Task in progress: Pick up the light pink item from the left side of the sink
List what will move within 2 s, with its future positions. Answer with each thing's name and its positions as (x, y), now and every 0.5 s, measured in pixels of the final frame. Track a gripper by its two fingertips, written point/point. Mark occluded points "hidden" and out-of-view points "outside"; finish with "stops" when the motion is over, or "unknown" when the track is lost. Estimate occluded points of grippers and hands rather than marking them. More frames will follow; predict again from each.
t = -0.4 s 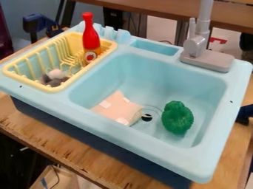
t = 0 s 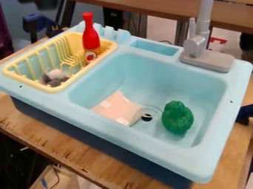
black robot gripper: outside (78, 46)/(101, 58) (93, 75)/(117, 87) (93, 98)/(118, 110) (94, 114)/(119, 126)

